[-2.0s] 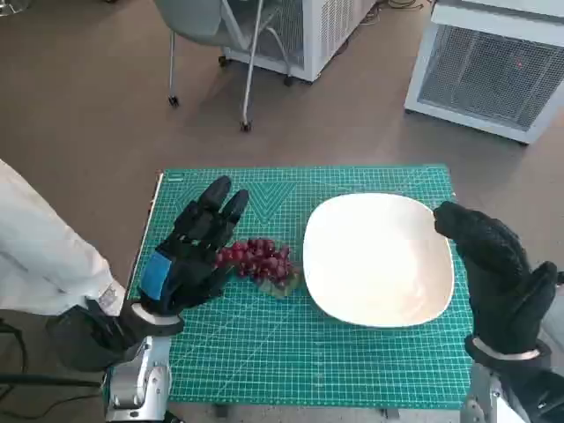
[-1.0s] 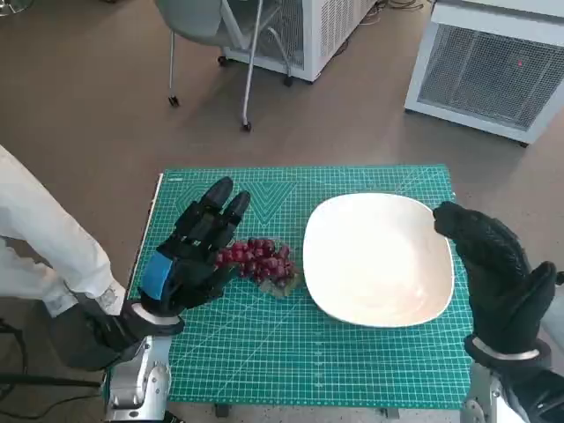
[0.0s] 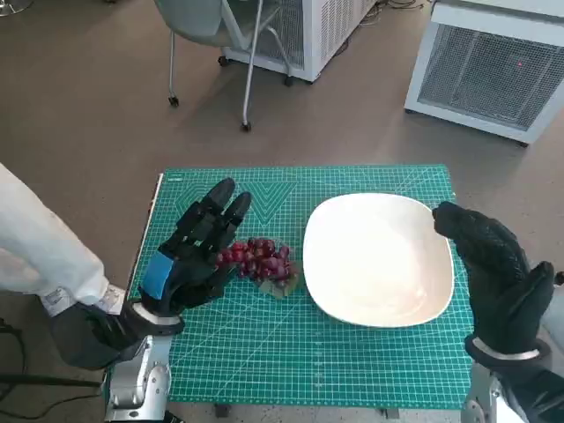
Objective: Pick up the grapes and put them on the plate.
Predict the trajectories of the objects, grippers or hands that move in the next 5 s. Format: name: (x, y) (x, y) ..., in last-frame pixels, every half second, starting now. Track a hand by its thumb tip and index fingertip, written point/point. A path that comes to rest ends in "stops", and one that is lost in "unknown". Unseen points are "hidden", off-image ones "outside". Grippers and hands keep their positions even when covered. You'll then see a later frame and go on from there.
left robot hand: (235, 267)/(230, 182) (237, 266)/(231, 182) (245, 275)/(243, 190) (243, 287)/(259, 209) (250, 285)/(275, 206) (251, 282)/(276, 211) (250, 280)/(274, 220) (249, 278)/(271, 229) (251, 278)/(268, 236) (253, 276)/(270, 240) (254, 272)/(273, 242)

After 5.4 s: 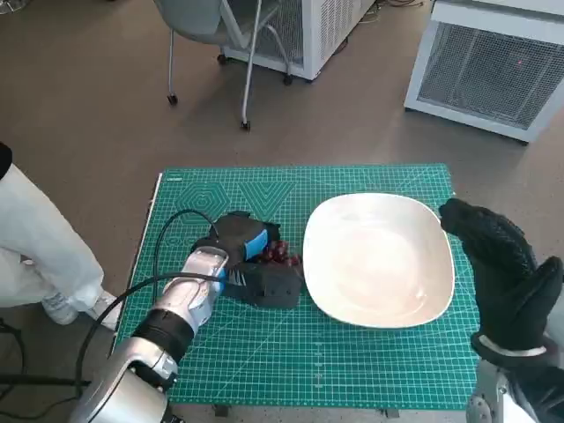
bunch of red grapes: (263, 263) (262, 263) (261, 262) (252, 241) (251, 225) (249, 218) (256, 221) (313, 227) (350, 225) (378, 220) (386, 221)
left robot hand: (256, 270)/(275, 244) (255, 269)/(273, 245) (254, 268)/(272, 244) (247, 247)/(265, 222) (242, 228)/(261, 204) (239, 220)/(256, 193) (245, 223)/(263, 196) (302, 227)/(320, 200) (339, 225)/(361, 197) (369, 220)/(396, 192) (377, 222)/(407, 192)

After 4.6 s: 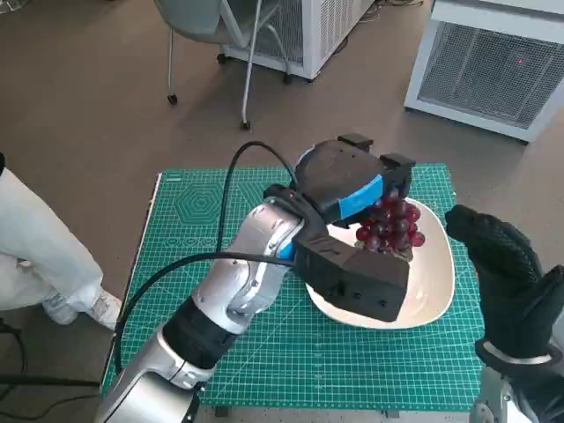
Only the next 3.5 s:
bunch of red grapes: (383, 219) (388, 222) (376, 240) (354, 263) stops
left robot hand: (375, 219)/(403, 191) (378, 223)/(409, 193) (374, 233)/(421, 188) (358, 236)/(412, 168) (342, 221)/(371, 142) (315, 216)/(324, 131) (272, 226)/(267, 142) (229, 236)/(210, 153)
right robot hand: (561, 269)/(452, 211) (559, 269)/(451, 211) (557, 270)/(449, 211) (556, 269)/(447, 210) (551, 267)/(445, 209) (547, 264)/(443, 207) (545, 261)/(441, 205) (543, 258)/(439, 203)

